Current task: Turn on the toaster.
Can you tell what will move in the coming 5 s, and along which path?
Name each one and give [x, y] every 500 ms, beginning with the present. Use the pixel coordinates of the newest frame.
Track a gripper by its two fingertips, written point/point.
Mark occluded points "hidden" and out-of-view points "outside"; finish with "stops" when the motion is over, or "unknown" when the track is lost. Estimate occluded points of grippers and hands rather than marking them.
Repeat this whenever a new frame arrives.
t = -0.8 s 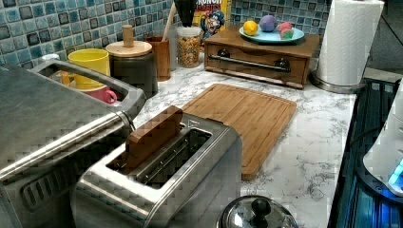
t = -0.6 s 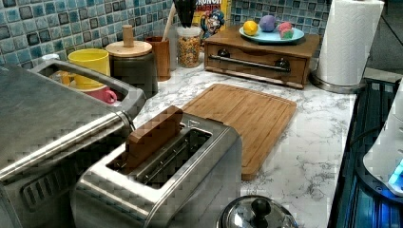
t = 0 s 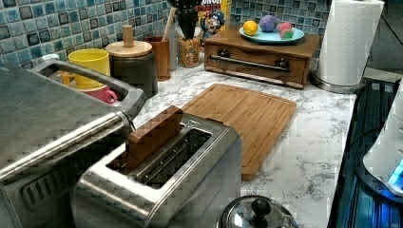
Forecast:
brown toast slice: [156, 142] [156, 142] [156, 142] [156, 142] [156, 142] [156, 142] [156, 142] [156, 142] [156, 145] [155, 153] [155, 161]
black robot gripper: [187, 39]/[191, 38] [189, 61]/[193, 60] [194, 79]/[199, 78] [200, 97]/[205, 97] [196, 87]/[201, 86] [203, 95]/[208, 94] [215, 114]/[220, 113] [214, 116]/[220, 115] [214, 123]/[219, 122] [213, 133]/[218, 132] [210, 142]/[216, 141]

